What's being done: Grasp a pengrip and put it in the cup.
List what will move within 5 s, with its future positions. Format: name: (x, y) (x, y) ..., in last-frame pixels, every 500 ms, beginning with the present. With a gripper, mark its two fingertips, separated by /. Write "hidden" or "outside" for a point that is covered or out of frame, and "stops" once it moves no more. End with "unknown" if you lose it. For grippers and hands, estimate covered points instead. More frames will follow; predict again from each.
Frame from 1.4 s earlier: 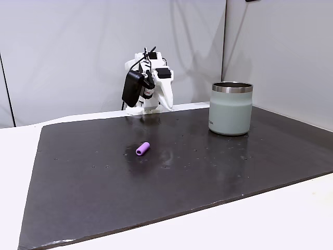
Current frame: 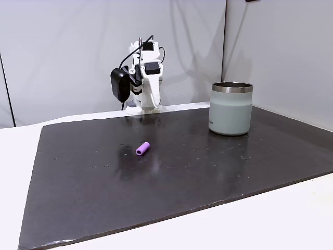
purple pen grip: (143, 149) (143, 149) (143, 149) (143, 149) (143, 149) (143, 149) (143, 149) (143, 148) (143, 146) (143, 143) (150, 134)
white robot gripper: (157, 108)/(158, 108) (153, 115)/(153, 115) (141, 127)/(142, 128) (136, 133)/(136, 134) (130, 133)/(130, 134) (125, 138)/(126, 139) (130, 142)/(138, 140) (136, 144)/(151, 141) (137, 143)/(149, 140) (139, 142)/(147, 140) (148, 135)/(153, 134)

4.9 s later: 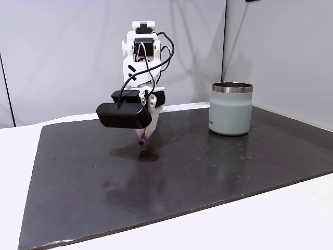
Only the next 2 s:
purple pen grip: (143, 141) (180, 108) (218, 75) (229, 65) hidden
white robot gripper: (140, 141)/(146, 140) (178, 108)/(184, 107) (215, 76)/(221, 74) (227, 67)/(232, 64) (229, 67)/(248, 58)

